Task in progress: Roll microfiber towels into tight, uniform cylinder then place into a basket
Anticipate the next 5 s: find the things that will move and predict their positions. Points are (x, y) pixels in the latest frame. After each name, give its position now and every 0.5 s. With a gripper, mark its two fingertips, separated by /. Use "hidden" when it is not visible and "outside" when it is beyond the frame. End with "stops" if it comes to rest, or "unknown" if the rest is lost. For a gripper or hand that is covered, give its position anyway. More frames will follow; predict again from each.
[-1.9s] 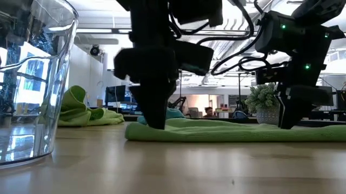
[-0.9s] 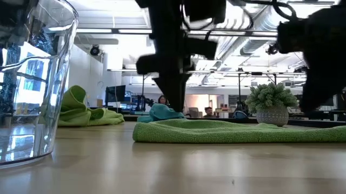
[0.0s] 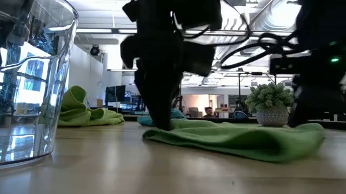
green microfiber towel: (238, 139) (250, 141) (262, 141) (271, 139) (273, 138) stops
clear plastic basket: (30, 81) (30, 81) (30, 81) (30, 81) (30, 81) (30, 81) (27, 80) (22, 79) stops
left gripper: (166, 130)/(169, 129) (171, 133)/(175, 132) (189, 135)/(193, 133) (208, 127)/(212, 125) (201, 106)/(206, 105) (196, 81)/(200, 79) (188, 73)/(194, 69) (186, 119)/(201, 109) (199, 150)/(214, 134) (212, 151)/(223, 139) (211, 149)/(215, 142)
right gripper: (294, 128)/(290, 126) (295, 128)/(291, 126) (290, 130)/(286, 127) (278, 115)/(274, 113) (280, 92)/(276, 89) (296, 99)/(292, 97) (312, 102)/(307, 99) outside outside outside outside

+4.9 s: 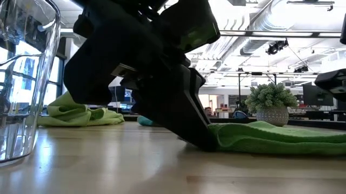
green microfiber towel: (276, 139) (272, 137) (268, 135) (265, 133) (265, 131) (267, 131) (271, 132) (273, 132) (273, 132) (272, 133) (270, 133)
left gripper: (212, 150)/(216, 143) (206, 143)/(211, 137) (200, 136)/(205, 131) (196, 131)/(201, 126) (196, 130)/(202, 126) (200, 132)/(205, 127) (205, 133)/(210, 130) (209, 134)/(214, 131) (209, 134)/(214, 131) (208, 128)/(212, 125) (212, 121)/(216, 118)
right gripper: outside outside outside outside outside outside outside outside outside (322, 131)/(313, 127) (339, 136)/(326, 133)

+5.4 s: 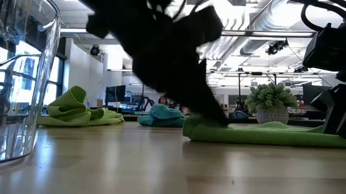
green microfiber towel: (270, 134) (263, 134) (232, 135) (238, 134) (238, 134) (237, 135) (234, 133) (230, 131) (228, 131) (228, 129) (227, 128)
left gripper: (223, 127)/(227, 123) (218, 140)/(203, 130) (218, 143)/(191, 129) (210, 145)/(190, 129) (209, 145)/(190, 129) (209, 144)/(191, 129) (194, 135)/(189, 126) (182, 131)/(188, 124) (172, 137)/(179, 127) (172, 132)/(172, 124) (171, 126)/(165, 122)
right gripper: (339, 136)/(326, 133) (333, 139)/(317, 132) (304, 138)/(290, 129) (316, 120)/(291, 119) (313, 123)/(283, 116) (316, 144)/(288, 129) (305, 142)/(291, 128) (291, 139)/(288, 127) stops

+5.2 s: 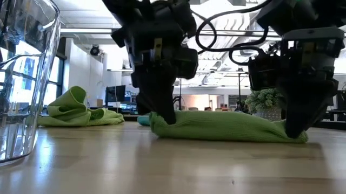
green microfiber towel: (227, 127) (218, 126) (224, 128) (238, 126) (236, 128) stops
left gripper: (171, 124)/(162, 121) (161, 122)/(153, 118) (174, 135)/(166, 128) (182, 136)/(173, 129) (182, 136)/(173, 129) (182, 136)/(173, 129) (181, 132)/(173, 125) (180, 128)/(174, 121) (182, 126)/(180, 118) (183, 123)/(187, 115) (184, 137)/(189, 128)
right gripper: (292, 137)/(289, 128) (291, 133)/(288, 125) (287, 136)/(285, 128) (325, 120)/(314, 112) (307, 123)/(295, 115) (289, 127)/(277, 119) (295, 136)/(282, 124) (299, 144)/(285, 128) (298, 144)/(285, 128) (297, 143)/(285, 128) (294, 143)/(283, 128)

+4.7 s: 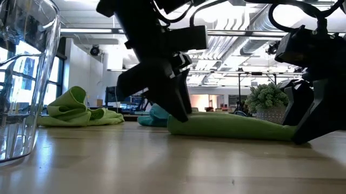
green microfiber towel: (235, 127) (234, 129) (235, 130) (240, 128) (242, 130) (240, 130) (237, 128) (235, 127) (237, 129) (239, 131) (240, 131)
left gripper: (184, 122)/(189, 114) (184, 137)/(188, 128) (183, 137)/(185, 129) (180, 139)/(183, 128) (178, 135)/(179, 125) (169, 122)/(170, 117) (172, 108)/(177, 100) (174, 109)/(183, 101) (174, 124)/(183, 114) (178, 136)/(185, 125) (179, 141)/(186, 130)
right gripper: (296, 143)/(284, 128) (293, 142)/(283, 128) (289, 139)/(284, 126) (294, 123)/(289, 116) (298, 127)/(291, 119) (296, 136)/(289, 126) (292, 135)/(287, 126) (290, 135)/(285, 126) (290, 135)/(285, 126) (290, 134)/(285, 126) (289, 112)/(286, 100)

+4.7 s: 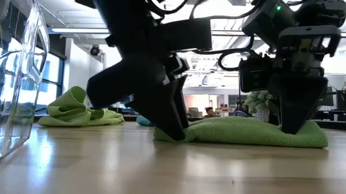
green microfiber towel: (240, 132) (240, 130) (240, 130) (237, 130) (229, 129) (223, 129) (218, 129) (223, 127) (223, 125) (220, 124) (220, 126)
left gripper: (180, 140)/(187, 129) (178, 141)/(185, 130) (178, 141)/(184, 131) (178, 141)/(184, 131) (175, 136)/(181, 127) (165, 123)/(172, 118) (156, 107)/(164, 105) (158, 93)/(164, 90) (170, 87)/(174, 82) (179, 102)/(183, 95) (182, 127)/(187, 118)
right gripper: (289, 134)/(284, 126) (289, 97)/(287, 83) (300, 98)/(291, 85) (311, 138)/(289, 127) (297, 144)/(280, 129) (284, 141)/(278, 127) (273, 138)/(274, 125) (276, 132)/(277, 122) (272, 121)/(277, 116) (265, 120)/(272, 117) (263, 126)/(269, 122)

